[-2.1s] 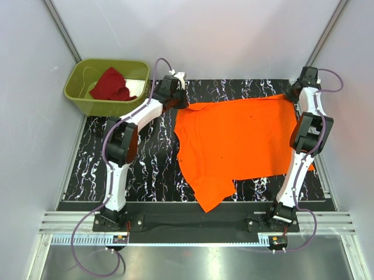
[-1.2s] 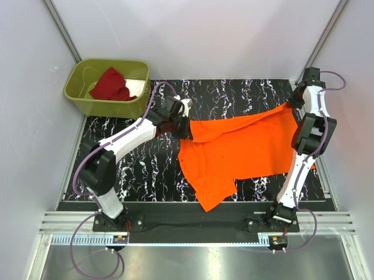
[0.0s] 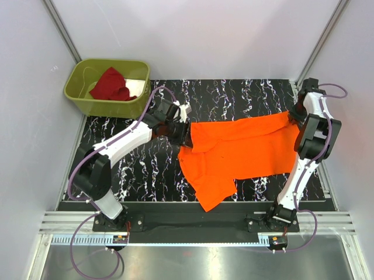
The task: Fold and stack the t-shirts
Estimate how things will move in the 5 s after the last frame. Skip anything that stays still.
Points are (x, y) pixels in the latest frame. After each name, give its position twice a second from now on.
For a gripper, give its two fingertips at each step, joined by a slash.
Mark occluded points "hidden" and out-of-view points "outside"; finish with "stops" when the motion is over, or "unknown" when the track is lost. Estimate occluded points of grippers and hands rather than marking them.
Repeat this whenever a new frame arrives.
orange t-shirt: (238, 155) (238, 155) (238, 155) (238, 154) (233, 152) (230, 151) stops
robot's left gripper: (187, 145)/(192, 146) (170, 134)/(181, 134) (172, 139)/(183, 137) (175, 129)/(182, 127) (168, 125)/(168, 125) (162, 120)/(172, 119) (189, 142)/(198, 146) (183, 151)/(193, 153) (174, 143)/(183, 143) (179, 150)/(187, 149) (177, 153)/(185, 151)
robot's right gripper: (291, 121)/(294, 123) (282, 122)/(292, 130) (251, 142)/(261, 150) (249, 145)/(258, 152) (251, 130)/(259, 138) (275, 116)/(282, 126) (277, 119)/(284, 125) (275, 122)/(283, 129) (282, 122)/(288, 127) (265, 111)/(274, 119) (220, 123)/(228, 129)

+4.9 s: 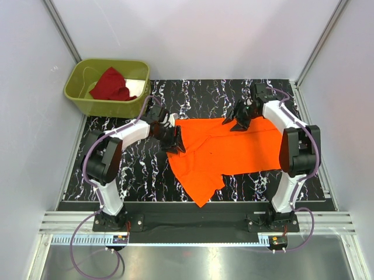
robot's left gripper: (178, 153)/(185, 151) (184, 151)/(184, 151) (178, 135)/(178, 135) (178, 133)/(178, 133) (177, 133)/(177, 133) (178, 132)/(178, 132) (177, 134)/(177, 134) (174, 143)/(174, 143) (177, 152)/(177, 152) (178, 156)/(178, 156) (179, 159)/(179, 159)
robot's right gripper: (222, 123)/(230, 130) (204, 130)/(211, 137) (205, 135)/(207, 137) (203, 140)/(205, 142) (201, 142)/(204, 144) (200, 141)/(203, 143) (202, 142)/(202, 142) (207, 145)/(207, 145) (209, 149)/(209, 149) stops

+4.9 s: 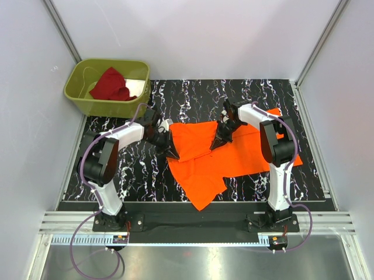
orange t-shirt: (227, 152) (227, 152) (227, 152) (227, 152) (225, 152) (222, 148) (221, 142) (220, 139) stops
robot's left gripper: (179, 158)/(179, 158) (170, 155)/(179, 153) (161, 122)/(172, 121) (159, 129)/(168, 128) (165, 130)/(165, 130) (160, 125)/(160, 125) (159, 107)/(162, 107) (156, 105)/(167, 105) (165, 154)/(171, 153) (167, 172)/(176, 171) (170, 168)/(177, 168)
robot's right gripper: (211, 149)/(211, 149) (212, 151)/(213, 151) (218, 136)/(225, 139) (254, 109)/(257, 111) (269, 110)/(269, 110) (275, 110)/(275, 110) (276, 108)/(276, 108) (274, 108)/(281, 116) (252, 133)/(261, 141) (253, 139)/(262, 148) (253, 137)/(262, 146)

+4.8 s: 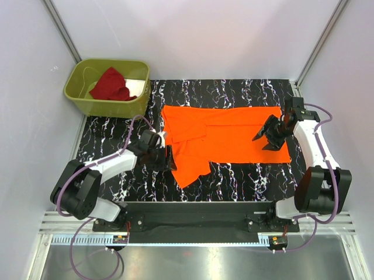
robot's left gripper: (168, 169)/(176, 169) (172, 169)/(177, 170) (176, 167)/(176, 167) (178, 167)/(178, 167) (179, 166)/(179, 166) (179, 173)/(179, 173) (165, 157)/(173, 156) (169, 158)/(171, 158) (163, 155)/(163, 155) (156, 152)/(165, 149) (162, 140)/(164, 140)
robot's right gripper: (253, 139)/(262, 147) (257, 141)/(264, 151) (283, 155)/(286, 160) (285, 157)/(289, 164) (288, 161)/(288, 162) (292, 162)/(292, 162) stops

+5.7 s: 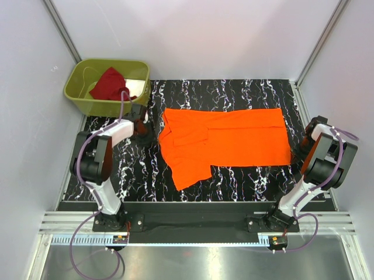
orange t-shirt: (221, 142) (221, 142) (221, 142) (221, 142) (222, 141) (223, 139) (225, 134) (226, 129) stops
robot's left gripper: (149, 146)/(158, 143) (163, 166)/(171, 161) (172, 173)/(177, 168) (173, 171)/(173, 171) (173, 170)/(173, 170) (176, 153)/(176, 153) (176, 141)/(176, 141) (174, 131)/(174, 131) stops
robot's right gripper: (292, 163)/(292, 163) (292, 163)/(292, 163) (292, 163)/(292, 163) (291, 162)/(291, 162) (291, 162)/(291, 162) (292, 158)/(292, 158) (295, 143)/(295, 143) (292, 138)/(292, 138) (289, 131)/(289, 131) (289, 128)/(289, 128) (287, 129)/(287, 129)

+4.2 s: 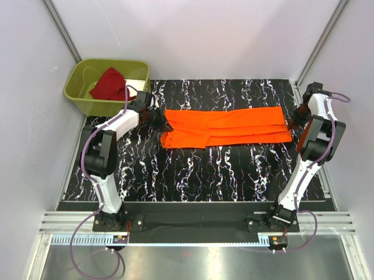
robot's left gripper: (172, 129)/(172, 129) (172, 129)/(172, 129) (172, 131)/(172, 131) (168, 128)/(173, 125) (164, 129)/(167, 128) (170, 140)/(171, 140) (169, 139)/(170, 138) (169, 138)/(170, 137) (168, 138)/(169, 138) (167, 138)/(170, 137) (170, 135)/(175, 134)
robot's right gripper: (289, 129)/(289, 129) (288, 129)/(288, 129) (287, 127)/(287, 127) (286, 127)/(287, 128) (274, 119)/(280, 125) (225, 124)/(225, 124) (219, 135)/(219, 135) (214, 136)/(214, 136) (211, 134)/(211, 134) (210, 126)/(210, 126) (208, 128)/(211, 131)

